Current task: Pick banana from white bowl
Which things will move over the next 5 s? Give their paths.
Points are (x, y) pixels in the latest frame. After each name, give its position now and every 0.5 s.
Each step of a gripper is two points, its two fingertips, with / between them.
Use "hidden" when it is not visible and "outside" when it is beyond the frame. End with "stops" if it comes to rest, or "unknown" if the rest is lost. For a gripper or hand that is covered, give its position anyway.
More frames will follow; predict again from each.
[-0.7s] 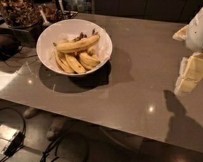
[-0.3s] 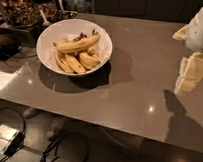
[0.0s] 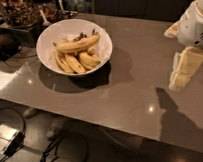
robot gripper: (174, 89)/(165, 34) (168, 86)/(157, 33) (153, 80)/(143, 28) (135, 73)/(126, 22) (120, 66)/(113, 20) (107, 61)/(101, 21) (94, 55)/(88, 22) (88, 52)/(82, 27) (85, 54)/(78, 34) (83, 56)/(78, 40) (83, 56)/(78, 42)

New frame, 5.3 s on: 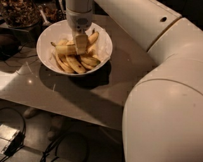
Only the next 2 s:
yellow banana: (76, 45) (77, 44) (82, 42) (86, 49) (90, 55)
robot gripper: (81, 53)/(79, 45) (82, 53)/(80, 44) (85, 51)/(84, 41) (90, 58)/(89, 47) (95, 66)/(94, 53)

